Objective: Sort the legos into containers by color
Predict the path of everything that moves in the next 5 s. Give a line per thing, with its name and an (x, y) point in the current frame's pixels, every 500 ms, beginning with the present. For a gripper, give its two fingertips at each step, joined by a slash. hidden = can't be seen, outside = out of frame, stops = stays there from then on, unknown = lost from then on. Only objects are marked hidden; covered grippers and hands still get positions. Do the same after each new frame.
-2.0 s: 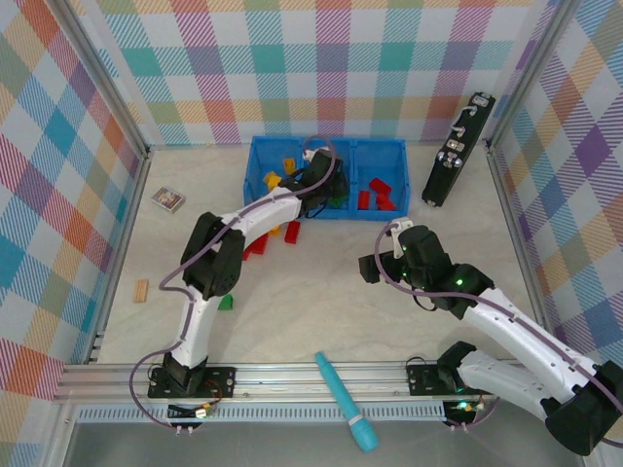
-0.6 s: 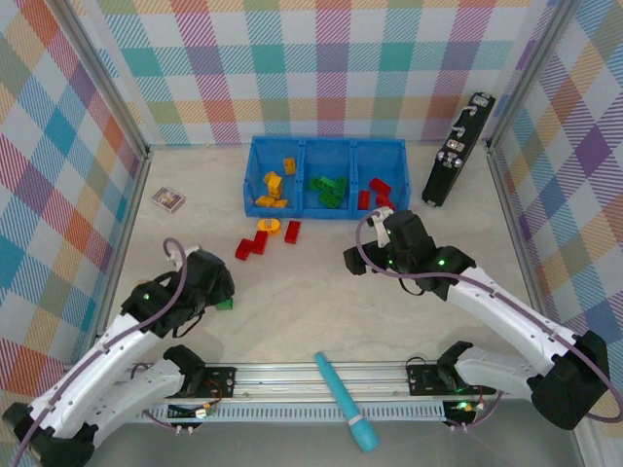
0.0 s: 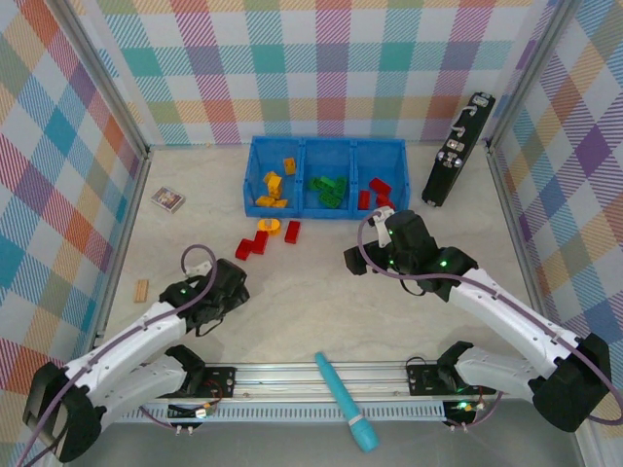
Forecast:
green lego brick: hidden hidden hidden hidden hidden hidden (236, 285) (252, 255) hidden hidden (319, 204)
robot's left gripper: (209, 305)/(236, 290) (215, 301)/(242, 285) (214, 294)/(238, 277) (207, 304)/(233, 287) (209, 306)/(234, 290) (217, 287)/(243, 274) (226, 281)/(240, 274) (245, 253)/(254, 248) (311, 184)/(319, 180) (322, 177)/(338, 168) (252, 130)/(278, 121)
robot's right gripper: (350, 253)/(382, 242) (348, 255)/(380, 243) (345, 255)/(377, 243) (344, 255)/(375, 242) (344, 254)/(375, 242) (343, 255)/(375, 243) (344, 255)/(375, 243) (370, 242)/(404, 234) (395, 246)/(430, 249) (378, 254)/(409, 257) (326, 232)/(356, 234)

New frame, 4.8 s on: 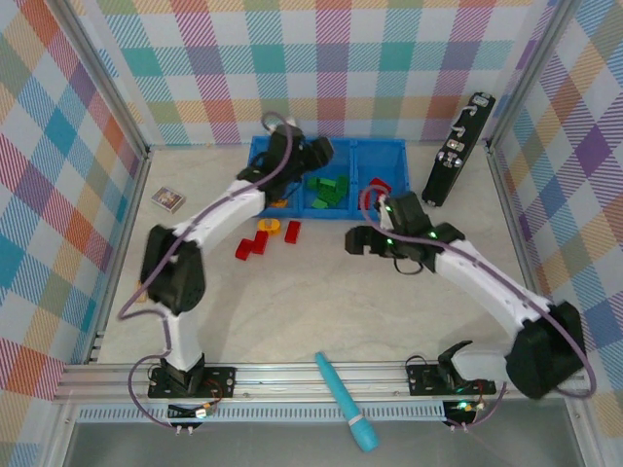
red lego brick: (292, 232) (292, 232) hidden hidden hidden hidden hidden (375, 197) stops
robot's left gripper: (305, 154)/(324, 145) (186, 167)/(224, 160) (166, 195)/(211, 200) (190, 204)/(231, 212) (210, 221)/(246, 224) (230, 237)/(263, 236) (232, 240)/(264, 240) (238, 228)/(269, 228) (253, 223)/(283, 224) stops
robot's right gripper: (349, 243)/(380, 245) (299, 231)/(329, 232) (281, 231)/(306, 230) (299, 240)/(309, 239) (338, 211)/(349, 209) (369, 190)/(379, 189) (371, 192)/(387, 192) (370, 186)/(388, 186) stops

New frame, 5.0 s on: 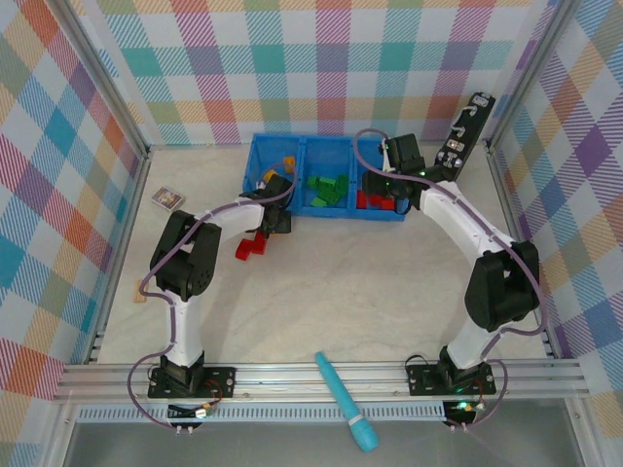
rounded yellow lego piece: (273, 227) hidden hidden hidden hidden (264, 197) (264, 197) (264, 197) (264, 197) hidden hidden
robot's left gripper: (257, 224)/(281, 225) (259, 226)/(279, 226) (255, 217)/(277, 217) (261, 180)/(283, 180) (259, 184)/(283, 183) (255, 176)/(282, 175) (206, 147)/(243, 146) (162, 180)/(206, 183) (159, 188)/(204, 192) stops
robot's right gripper: (368, 183)/(388, 183) (366, 185)/(387, 185) (365, 185)/(386, 185) (367, 210)/(388, 212) (346, 268)/(366, 267) (331, 276)/(352, 273) (304, 258)/(325, 256) (268, 232)/(290, 232) (259, 242)/(284, 242) (252, 242)/(276, 242) (260, 241)/(278, 242)

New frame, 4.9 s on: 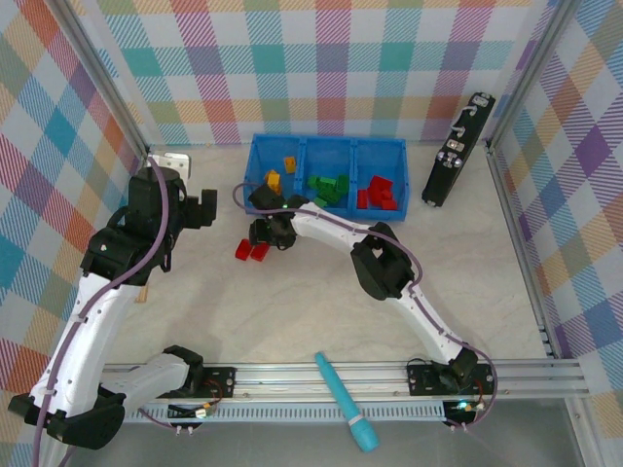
red lego brick: (261, 250) (267, 253) (269, 255) (269, 255) (270, 256) hidden hidden hidden hidden hidden (373, 193)
robot's left gripper: (157, 188)/(203, 192) (158, 189)/(204, 193) (158, 189)/(204, 193) (158, 189)/(205, 193) (158, 189)/(205, 194) (157, 188)/(205, 193) (154, 186)/(203, 191) (159, 194)/(206, 199) (185, 235)/(225, 235) (211, 248)/(244, 248) (220, 253)/(249, 256)
robot's right gripper: (257, 241)/(277, 242) (263, 242)/(280, 241) (256, 245)/(287, 239) (250, 252)/(278, 236) (261, 261)/(287, 243) (270, 255)/(284, 246) (309, 236)/(326, 226) (363, 186)/(383, 181) (367, 187)/(385, 185) (366, 183)/(389, 179) (367, 177)/(392, 174)

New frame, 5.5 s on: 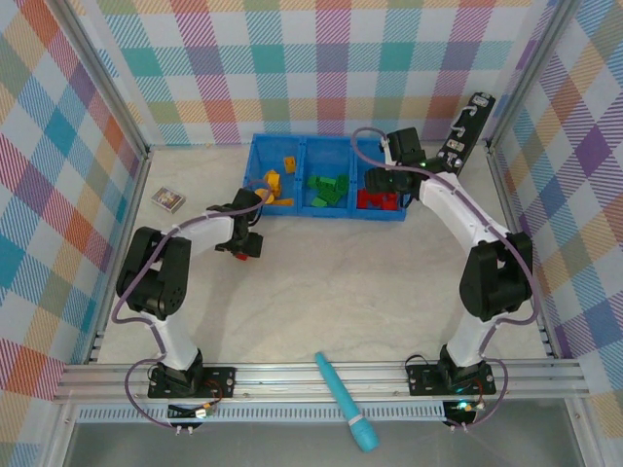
red lego brick: (244, 249) (243, 250) (276, 233) hidden hidden (392, 185) stops
robot's left gripper: (228, 246)/(251, 250) (238, 247)/(250, 248) (290, 214)/(301, 216) (342, 178)/(353, 179) (372, 157)/(383, 156) (373, 159)/(386, 158) (282, 160)/(303, 161) (181, 233)/(218, 229) (196, 245)/(228, 242) (199, 226)/(231, 224) (200, 228)/(232, 226)
robot's right gripper: (373, 183)/(400, 179) (380, 187)/(409, 183) (403, 201)/(434, 202) (407, 225)/(437, 230) (407, 223)/(437, 228) (406, 224)/(436, 230) (409, 236)/(442, 240) (404, 245)/(439, 244) (398, 237)/(432, 231) (401, 227)/(433, 221) (410, 225)/(441, 224)

